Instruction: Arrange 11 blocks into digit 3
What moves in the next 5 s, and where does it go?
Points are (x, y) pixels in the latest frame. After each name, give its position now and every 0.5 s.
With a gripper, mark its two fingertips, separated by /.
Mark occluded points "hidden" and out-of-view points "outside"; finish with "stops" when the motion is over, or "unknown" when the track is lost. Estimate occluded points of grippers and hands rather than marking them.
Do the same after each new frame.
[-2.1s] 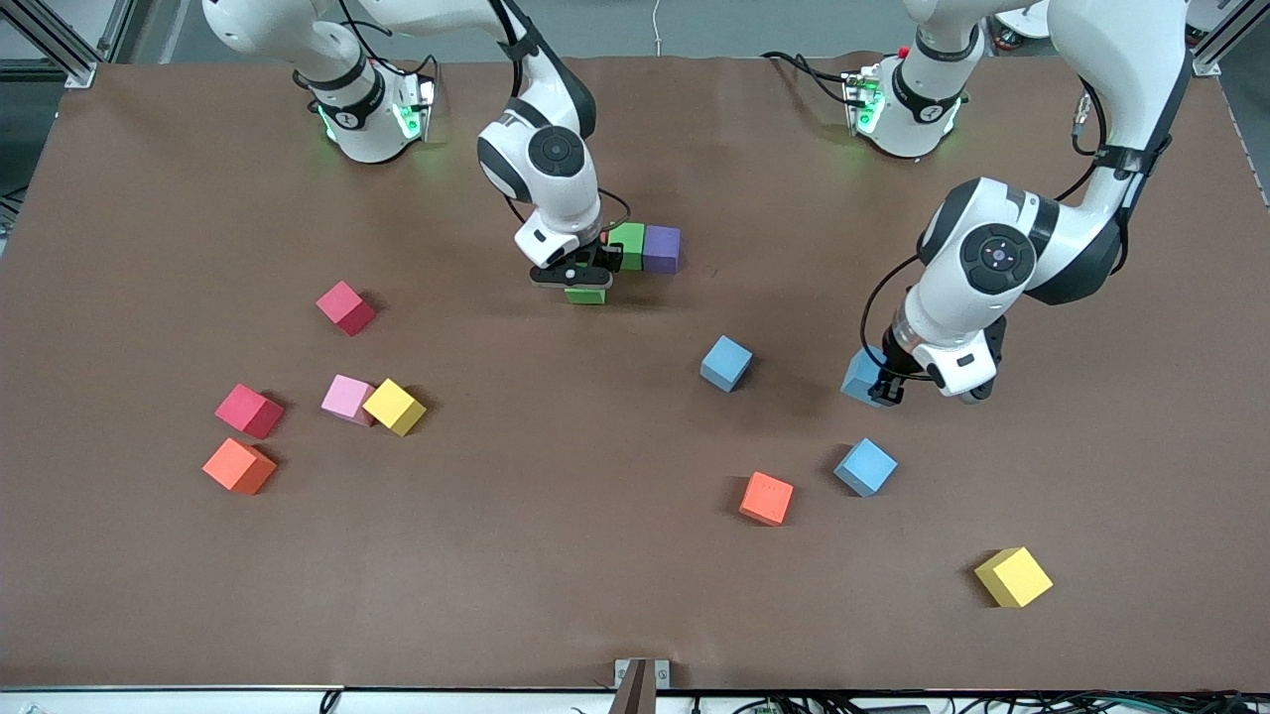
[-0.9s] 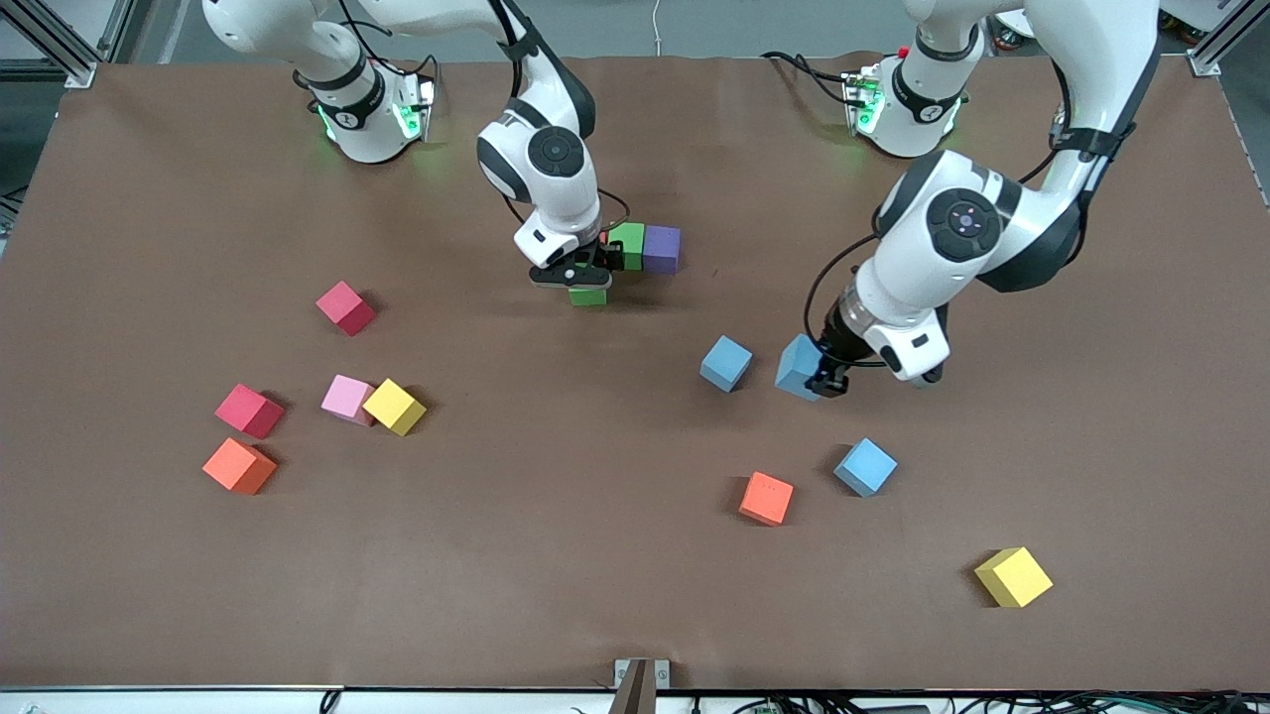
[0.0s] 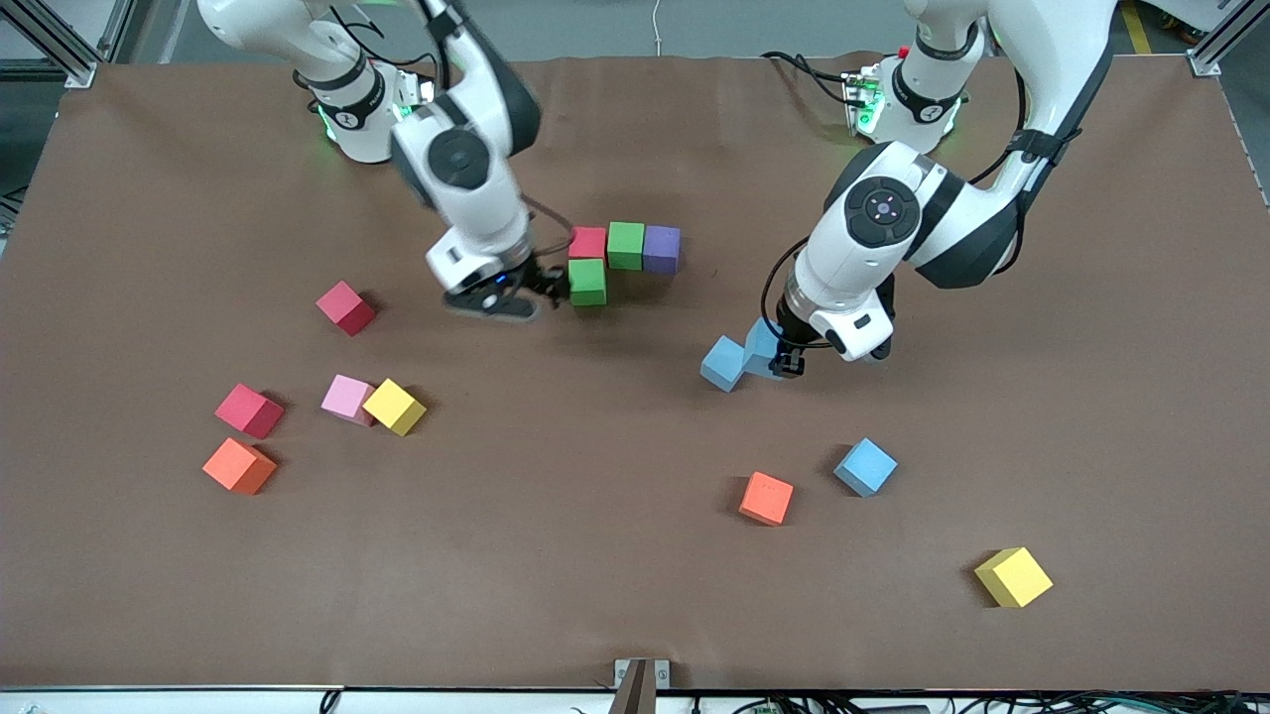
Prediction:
yellow block: (395, 407) (395, 407) (395, 407) (395, 407) (395, 407) (394, 407) (400, 407) (421, 405) (498, 375) (562, 340) (573, 333)
robot's right gripper: (507, 295)/(558, 301) (402, 355)/(453, 372) (387, 378)/(430, 402) (370, 392)/(410, 419) (369, 394)/(407, 422) (375, 388)/(413, 416) (385, 393)/(416, 416) (407, 394)/(433, 411) (490, 359)/(522, 369) (549, 327)/(583, 330) (561, 324)/(594, 325)

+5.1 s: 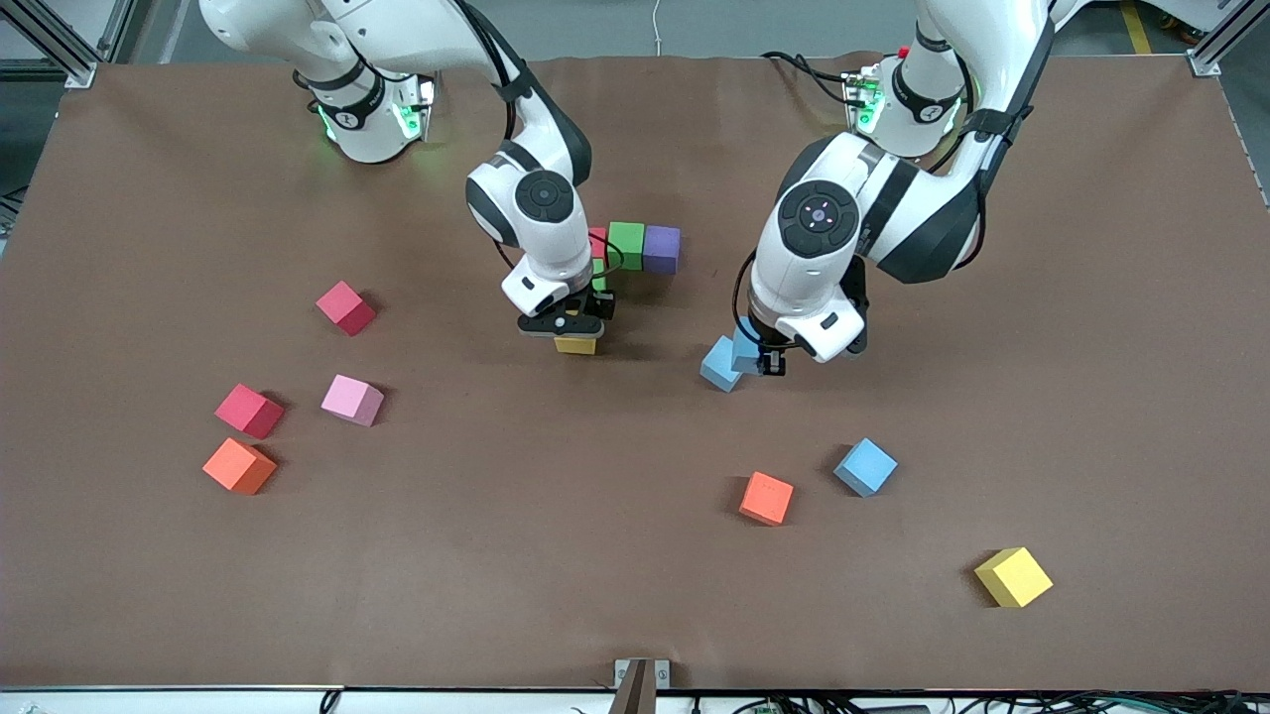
blue block: (752, 347) (750, 345) (746, 344) (723, 334) (705, 330) (692, 327) (680, 324) (671, 323) (665, 323) (661, 321) (650, 319)
robot's left gripper: (764, 365)/(765, 330) (762, 363)/(762, 329) (760, 362)/(760, 328) (734, 350)/(735, 316) (714, 345)/(715, 313) (702, 345)/(703, 313) (685, 338)/(686, 307) (679, 337)/(681, 306) (673, 336)/(674, 306) (669, 336)/(669, 306) (659, 333)/(658, 304)
robot's right gripper: (561, 324)/(594, 325) (566, 319)/(599, 320) (571, 317)/(603, 317) (571, 316)/(603, 316) (571, 315)/(603, 315) (571, 315)/(603, 314) (567, 311)/(608, 310) (566, 309)/(609, 308) (564, 302)/(609, 301) (547, 307)/(593, 308) (461, 336)/(510, 346)

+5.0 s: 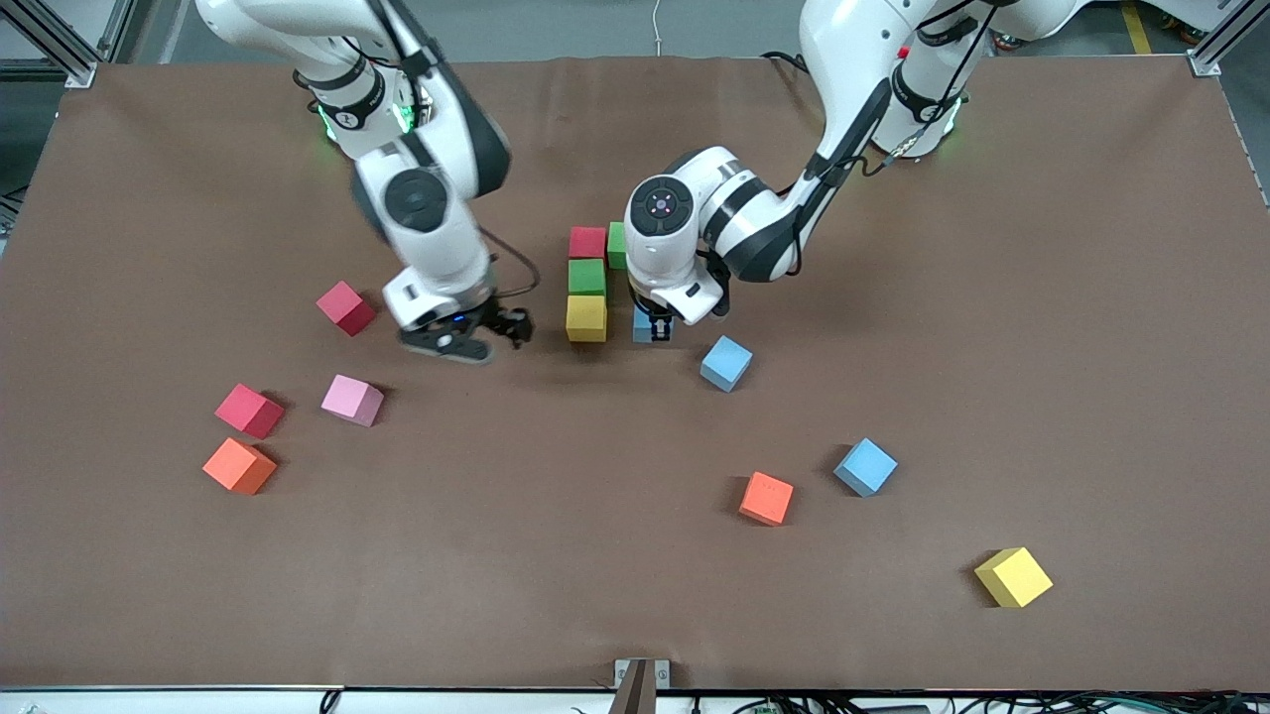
blue block: (651, 319) (639, 318) (632, 317) (629, 319) stops
pink block: (351, 401) (351, 401) (351, 401) (351, 401) (359, 402) (367, 404) (376, 406) (383, 406) (389, 405) (392, 405) (413, 400)
robot's left gripper: (660, 333)/(659, 304) (648, 331)/(646, 303) (639, 329)/(637, 301) (636, 331)/(635, 303) (635, 335)/(633, 307) (633, 336)/(631, 308) (633, 338)/(632, 310) (633, 338)/(632, 310) (630, 337)/(629, 309) (627, 345)/(625, 299) (627, 342)/(629, 293)
robot's right gripper: (466, 335)/(515, 344) (351, 374)/(405, 380) (318, 392)/(371, 400) (320, 393)/(367, 404) (339, 386)/(378, 395) (347, 390)/(372, 397) (364, 393)/(392, 397) (366, 390)/(395, 391) (373, 391)/(402, 391) (374, 392)/(403, 391) (392, 390)/(421, 388)

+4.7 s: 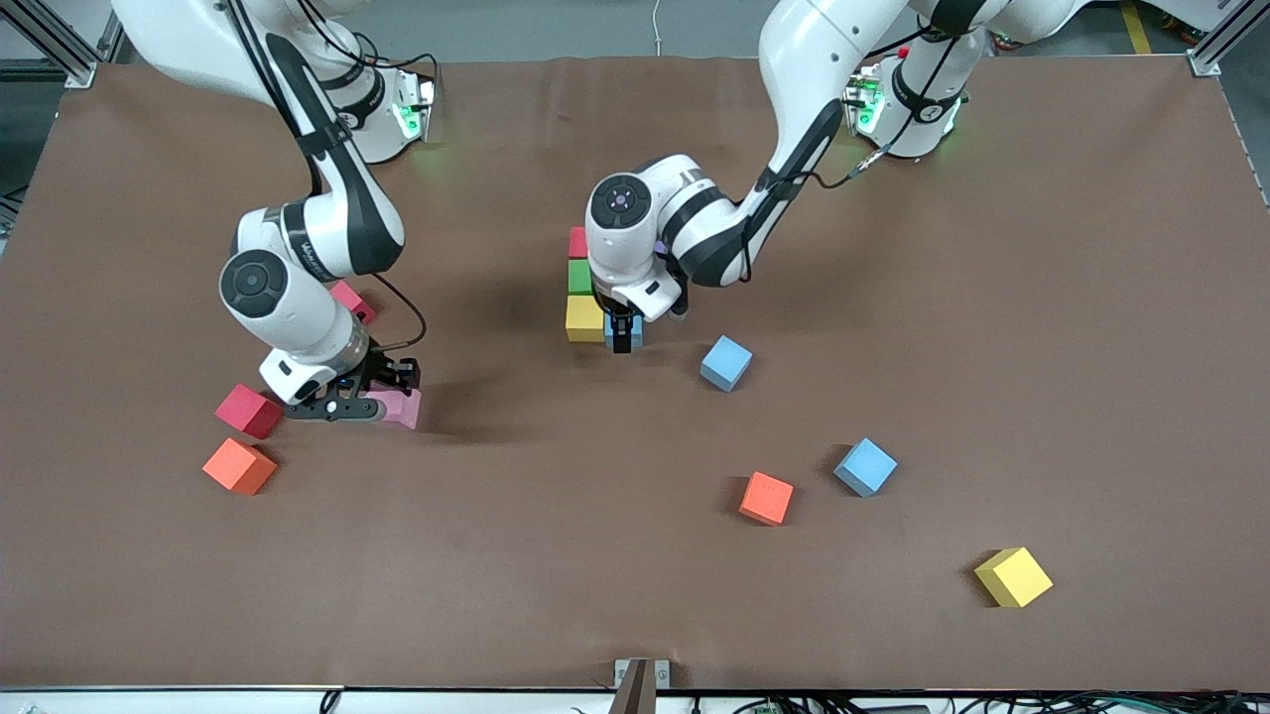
blue block: (726, 363) (726, 363) (726, 363) (726, 363) (726, 363) (726, 363) (726, 363) (727, 363) (725, 362) (710, 355) (695, 348)
pink block: (395, 405) (433, 395) (508, 370) (538, 368) (562, 370) (585, 371) stops
robot's left gripper: (622, 345)/(621, 298) (649, 351)/(655, 300) (690, 358)/(711, 311) (722, 367)/(750, 324) (721, 382)/(748, 339) (717, 383)/(744, 341) (719, 386)/(745, 347) (724, 381)/(741, 355) (729, 379)/(742, 353) (723, 373)/(727, 344) (704, 364)/(703, 335)
robot's right gripper: (378, 391)/(407, 391) (413, 384)/(442, 381) (487, 361)/(516, 356) (542, 360)/(571, 356) (570, 359)/(597, 356) (572, 359)/(599, 356) stops

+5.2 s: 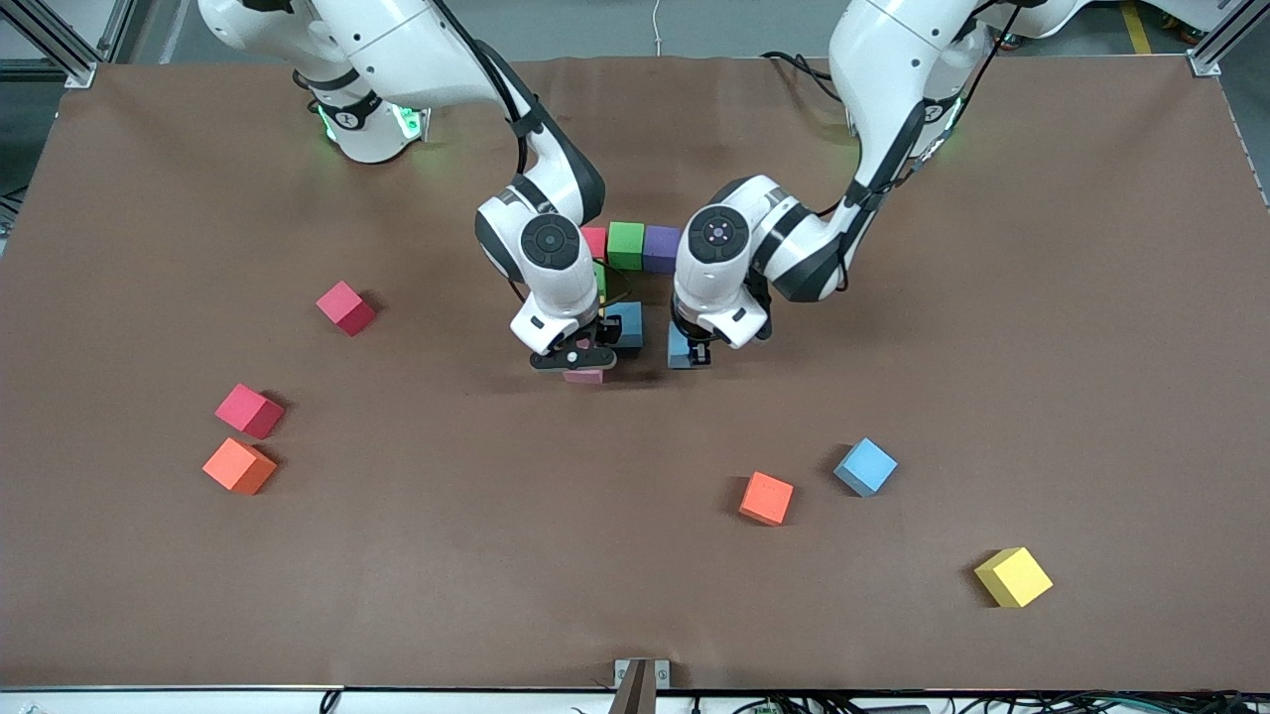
blue block: (689, 345) (678, 336) (668, 327) (663, 323) stops
robot's left gripper: (696, 359)/(694, 330) (678, 343)/(677, 315) (674, 340)/(673, 312) (668, 334)/(667, 306) (666, 339)/(665, 299) (665, 339)/(664, 290) (718, 371)/(727, 320) (792, 417)/(813, 368) (855, 466)/(883, 420) (860, 492)/(889, 449) (864, 496)/(894, 455)
robot's right gripper: (571, 349)/(598, 347) (568, 349)/(599, 347) (564, 347)/(600, 345) (559, 344)/(602, 341) (557, 342)/(602, 339) (529, 348)/(577, 349) (407, 376)/(457, 380) (288, 405)/(339, 404) (199, 429)/(256, 432) (203, 443)/(251, 460) (203, 450)/(245, 472)

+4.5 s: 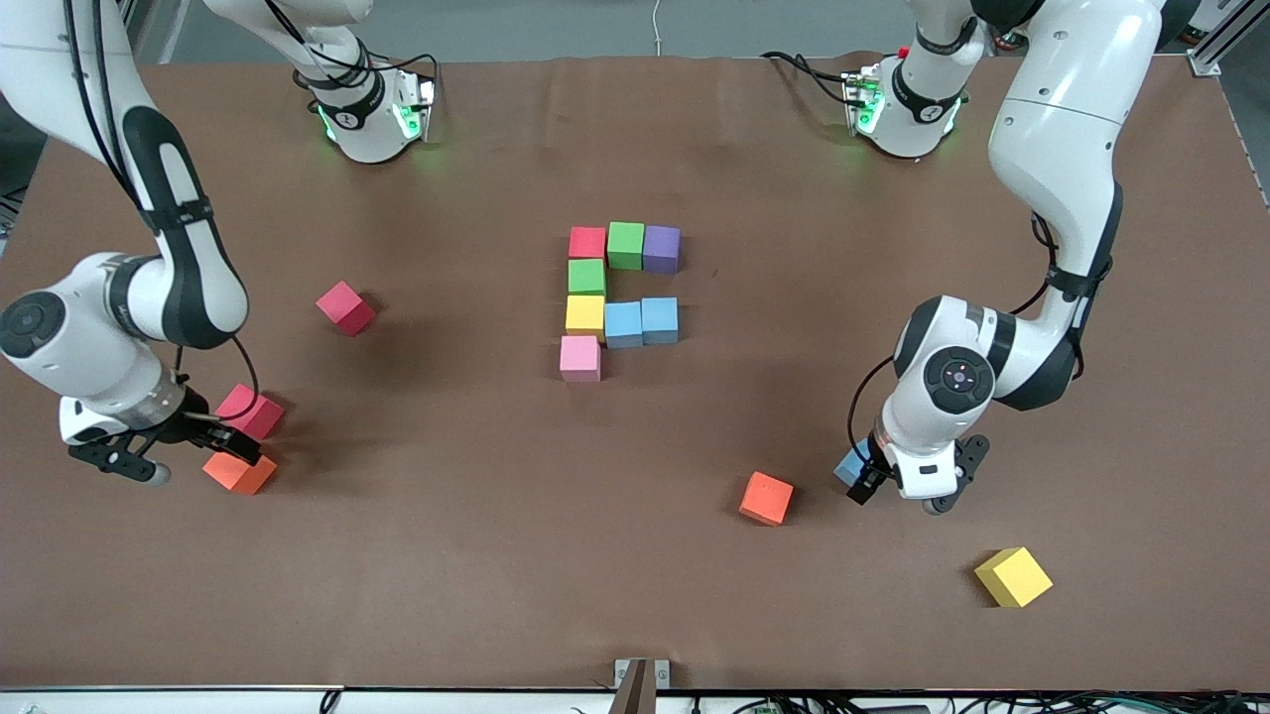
blue block: (865, 468) (865, 468) (865, 468) (864, 468) (863, 471) (855, 468) (832, 455) (797, 440) (772, 432) (757, 426) (754, 424)
orange block: (240, 466) (240, 466) (240, 466) (240, 466) (243, 469) (279, 469) (367, 450) (477, 411) (535, 395) (570, 390) (579, 389)
robot's left gripper: (860, 492)/(889, 449) (864, 496)/(894, 455) (866, 498)/(896, 458) (875, 495)/(895, 469) (876, 497)/(892, 476) (876, 497)/(890, 478) (851, 478)/(862, 456) (820, 462)/(827, 438) (791, 451)/(798, 427) (781, 447)/(787, 423) (776, 445)/(783, 421)
robot's right gripper: (203, 443)/(251, 460) (203, 450)/(245, 472) (207, 454)/(246, 480) (215, 453)/(253, 479) (227, 461)/(252, 478) (253, 472)/(281, 486) (345, 448)/(381, 452) (458, 407)/(495, 407) (511, 396)/(547, 394) (556, 384)/(591, 383) (562, 386)/(597, 385)

